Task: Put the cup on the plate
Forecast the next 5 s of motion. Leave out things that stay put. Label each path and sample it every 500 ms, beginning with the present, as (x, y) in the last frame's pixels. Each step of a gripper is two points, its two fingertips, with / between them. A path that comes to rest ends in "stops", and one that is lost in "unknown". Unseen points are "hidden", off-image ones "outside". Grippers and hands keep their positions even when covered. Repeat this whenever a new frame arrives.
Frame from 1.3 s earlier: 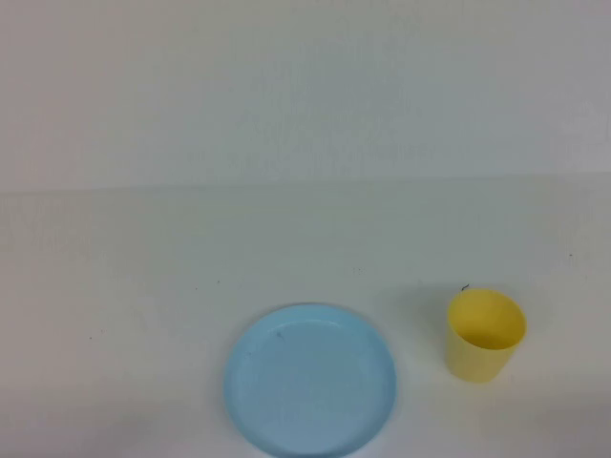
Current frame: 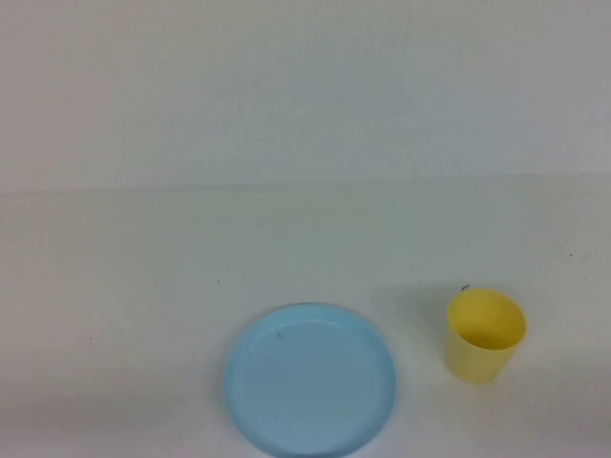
light blue plate: (310, 381) (310, 381) (310, 381) (310, 381) (310, 381) (310, 381) (310, 382) (310, 385) (310, 388) (324, 374) (342, 357)
robot's left gripper: outside outside outside (25, 397)/(25, 397) (155, 357)/(189, 357) (189, 349)/(221, 355) (214, 349)/(241, 356) (225, 373)/(248, 378) (241, 364)/(241, 364) (268, 297)/(268, 297) (278, 312)/(279, 312)

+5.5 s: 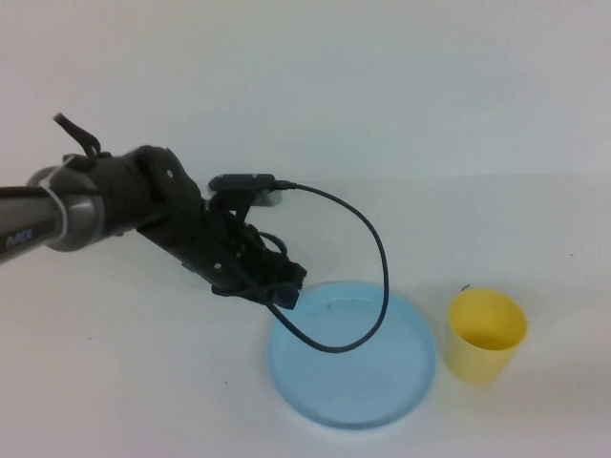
yellow cup: (485, 335) (485, 335) (485, 335) (485, 335) (456, 316) (427, 297) (398, 278) (384, 296) (371, 315) (357, 334) (355, 334)
robot's left gripper: (275, 292)/(297, 296) (196, 155)/(196, 155) (93, 262)/(93, 262) (46, 300)/(46, 300) (45, 295)/(46, 295) (41, 288)/(41, 288) outside outside outside outside outside
robot's right gripper: outside outside outside (518, 291)/(545, 276) (496, 332)/(520, 318) (527, 326)/(529, 325) (418, 267)/(420, 265) (381, 315)/(383, 313) (375, 326)/(377, 324) (337, 269)/(368, 248) (389, 114)/(403, 106)

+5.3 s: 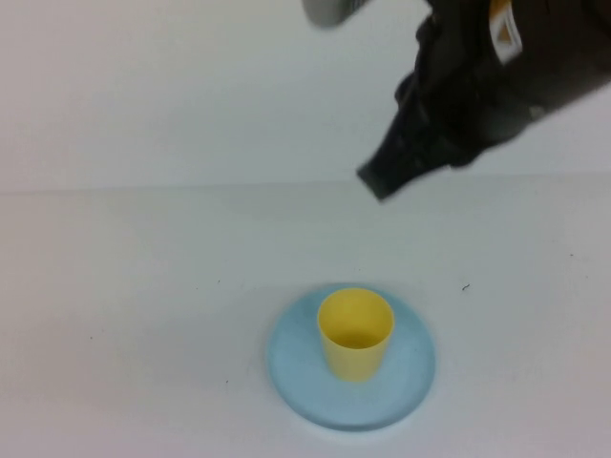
robot's right gripper: (406, 136)/(411, 132) (524, 216)/(528, 212) (541, 254)/(544, 250) (609, 126)/outside outside outside outside outside outside outside outside

